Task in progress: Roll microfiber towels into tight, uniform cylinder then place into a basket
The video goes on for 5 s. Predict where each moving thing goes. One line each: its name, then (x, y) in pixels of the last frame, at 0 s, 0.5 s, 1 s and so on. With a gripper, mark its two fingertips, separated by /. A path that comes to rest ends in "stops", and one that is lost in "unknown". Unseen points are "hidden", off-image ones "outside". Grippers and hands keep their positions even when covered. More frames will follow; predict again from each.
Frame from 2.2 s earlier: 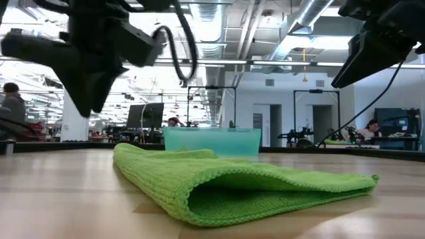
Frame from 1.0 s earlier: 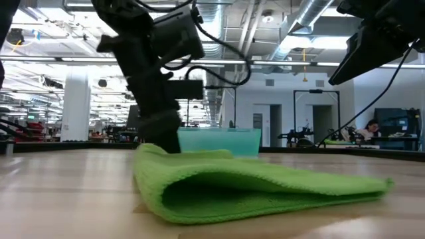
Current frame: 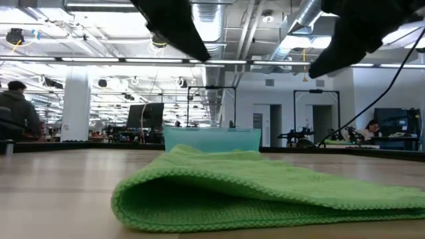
green microfiber towel: (248, 191) (248, 191) (248, 191) (253, 187) (261, 180) (270, 179) (272, 179) (290, 178) (317, 176) (329, 173) (329, 173)
left gripper: (204, 61)/(209, 58) (207, 75)/(212, 72) (190, 99)/(195, 95) (179, 111)/(184, 107) (180, 110)/(186, 107) (181, 110)/(187, 107) (181, 110)/(187, 107) (181, 110)/(187, 107) (182, 111)/(188, 107) (186, 112)/(193, 108) (214, 108)/(221, 102)
right gripper: (313, 78)/(309, 72) (278, 99)/(272, 95) (249, 130)/(243, 125) (250, 148)/(245, 144) (266, 154)/(261, 151) (286, 153)/(281, 150) (290, 142)/(285, 138) (307, 152)/(300, 147) (330, 166)/(322, 162) (333, 137)/(328, 133) (375, 74)/(369, 68)

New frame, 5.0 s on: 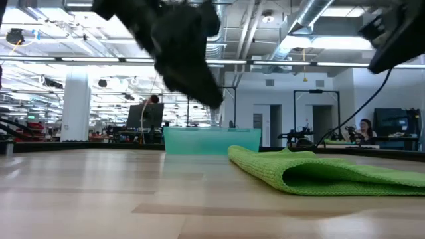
green microfiber towel: (329, 173) (329, 173) (329, 173) (329, 173) (329, 173) (331, 173) (334, 173) (336, 170) (340, 153) (335, 122) (329, 92)
left gripper: (214, 108)/(221, 102) (265, 48)/(267, 33) (308, 145)/(315, 129) (290, 198)/(294, 166) (291, 195)/(293, 164) (288, 191)/(288, 165) (288, 188)/(286, 170) (285, 182)/(284, 166) (274, 158)/(275, 143) outside outside

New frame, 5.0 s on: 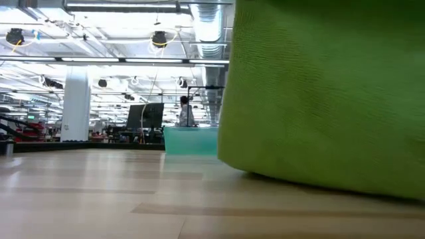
green microfiber towel: (329, 92) (322, 121) (331, 142) (332, 148) (339, 157) (340, 158) (341, 160) stops
left gripper: outside (270, 47)/(273, 41) (280, 92)/(284, 87) (280, 106)/(284, 101) (272, 112)/(276, 108) (260, 118)/(265, 114) (283, 121)/(288, 117) (305, 124)/(310, 119) (327, 127)/(333, 122) (329, 125)/(335, 119) (318, 138)/(324, 132)
right gripper: outside (390, 84)/(384, 79) (381, 125)/(376, 121) (372, 134)/(367, 130) (375, 137)/(369, 133) (366, 139)/(361, 135) (378, 118)/(372, 114) (389, 96)/(384, 93) (401, 74)/(395, 71) (392, 79)/(387, 76) (392, 78)/(387, 74)

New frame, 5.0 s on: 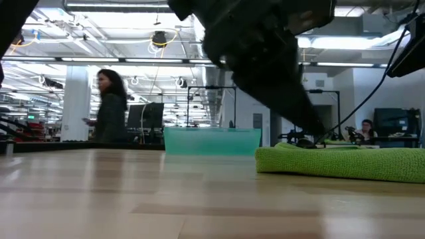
green microfiber towel: (342, 163) (342, 163) (342, 163) (342, 163) (340, 163) (337, 163) (331, 162) stops
left gripper: (318, 138)/(324, 132) (218, 135)/(235, 135) (216, 63)/(219, 56) (245, 52)/(246, 43) (269, 98)/(272, 91) (275, 154)/(279, 151) (266, 156)/(270, 153) (273, 113)/(278, 109) (275, 134)/(279, 130) (270, 152)/(275, 148) (257, 163)/(261, 158)
right gripper: (392, 78)/(387, 74) (392, 78)/(387, 74) (386, 79)/(381, 75) (371, 86)/(365, 81) (363, 91)/(357, 86) (364, 92)/(357, 87) (364, 92)/(357, 87) (358, 92)/(353, 88) (370, 102)/(365, 97) (375, 126)/(369, 122) (367, 166)/(361, 163)

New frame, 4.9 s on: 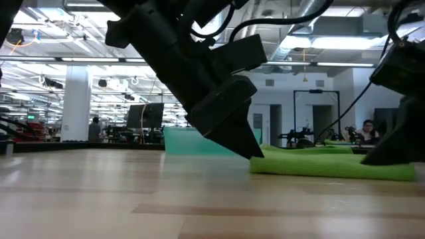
left gripper: (258, 162)/(262, 158) (253, 152)/(258, 146) (258, 103)/(262, 98) (261, 80)/(265, 74) (264, 57)/(269, 51) (264, 62)/(270, 55) (279, 126)/(280, 111) (287, 165)/(285, 145) (287, 176)/(285, 155) (286, 174)/(283, 156) (286, 173)/(283, 161)
right gripper: (367, 166)/(361, 163) (373, 150)/(366, 146) (398, 89)/(390, 84) outside outside outside outside outside (415, 106)/(405, 100) (413, 118)/(396, 113) (413, 123)/(395, 117)

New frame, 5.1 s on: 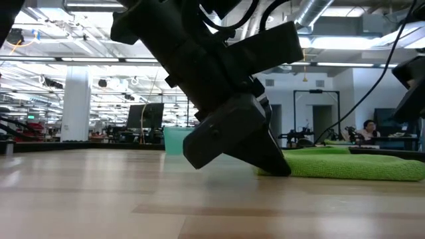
green microfiber towel: (335, 164) (335, 164) (335, 164) (337, 161) (340, 157) (343, 153) (349, 148) (359, 144) (365, 149) stops
left gripper: (286, 173)/(284, 161) (286, 173)/(285, 165) (286, 173)/(285, 165) (287, 164)/(282, 156) (288, 152)/(279, 144) (289, 140)/(276, 132) (293, 132)/(277, 125) (302, 123)/(284, 119) (309, 123)/(291, 120) stops
right gripper: (413, 123)/(395, 118) (421, 166)/(394, 154) (403, 175)/(378, 160) outside outside outside outside outside outside outside outside

